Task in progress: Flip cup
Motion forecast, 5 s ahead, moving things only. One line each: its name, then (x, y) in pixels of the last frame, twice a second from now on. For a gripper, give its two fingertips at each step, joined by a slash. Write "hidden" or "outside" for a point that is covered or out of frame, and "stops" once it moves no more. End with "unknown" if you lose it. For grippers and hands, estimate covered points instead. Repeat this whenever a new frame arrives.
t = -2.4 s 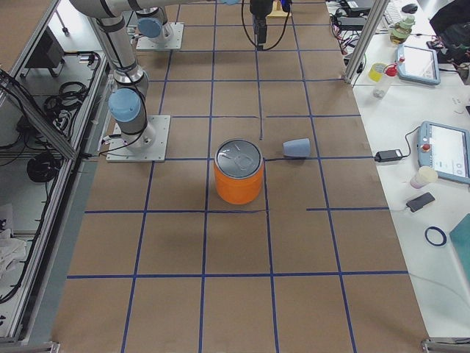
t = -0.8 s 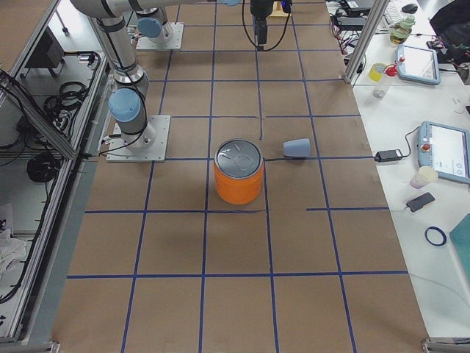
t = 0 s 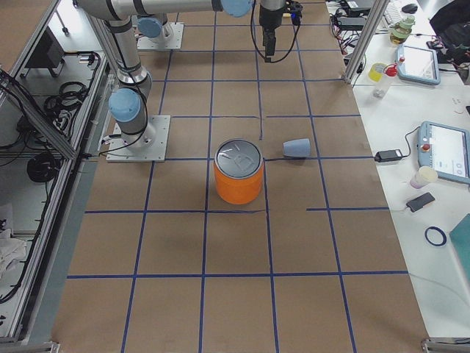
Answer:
light blue cup: (297, 149) (297, 149) (297, 149) (297, 149) (296, 143) (295, 128) (295, 113) (284, 88) (274, 66) (272, 63) (268, 67)
robot's right gripper: (265, 46)/(268, 61) (283, 76)/(285, 92) (296, 111)/(299, 128) (299, 134)/(302, 151) (299, 141)/(302, 157) (300, 140)/(303, 154) (297, 110)/(303, 123) (280, 74)/(288, 85) (269, 61)/(281, 67) (264, 61)/(278, 62) (259, 66)/(273, 65)

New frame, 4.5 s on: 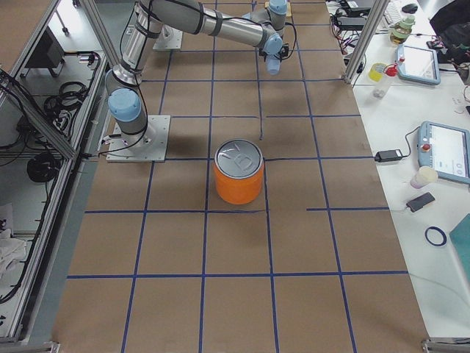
robot's left gripper: outside outside outside outside outside outside (258, 19)/(261, 19) (265, 38)/(268, 36) (266, 48)/(270, 44) (266, 56)/(269, 51) (267, 58)/(270, 52)
robot's right gripper: (264, 61)/(279, 62) (259, 66)/(273, 65) (256, 67)/(270, 67) (257, 62)/(273, 62) (261, 53)/(280, 55) (264, 50)/(284, 55) (262, 41)/(278, 51) (261, 37)/(270, 51) (254, 42)/(259, 56) stops

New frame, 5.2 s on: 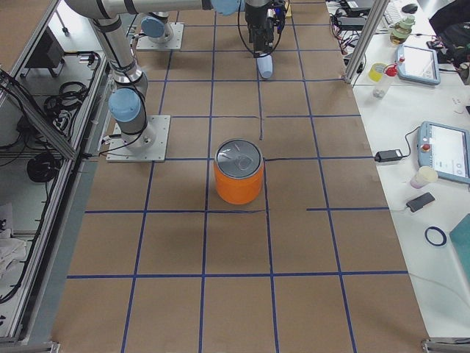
light blue cup: (265, 66) (266, 67) (268, 65) (270, 59) (272, 45) (273, 30) (279, 26) (284, 23) (287, 24) (287, 28) (286, 29)
robot's left gripper: (266, 58)/(270, 52) (268, 59)/(270, 55) (270, 55)/(270, 54) (274, 49)/(275, 49) (281, 37)/(281, 37) (276, 23)/(276, 23) (279, 14)/(279, 14) (286, 15)/(286, 15) (288, 22)/(288, 22) (287, 23)/(287, 24) (283, 13)/(283, 21)

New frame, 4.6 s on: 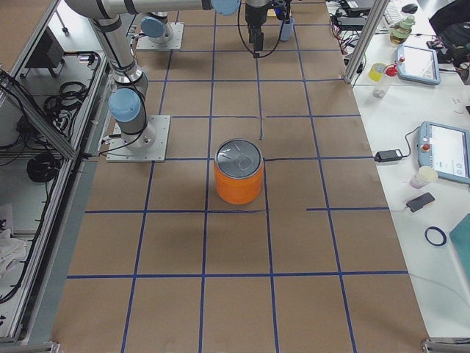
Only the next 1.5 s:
robot's left gripper: (287, 22)/(287, 24) (281, 10)/(281, 18) outside outside

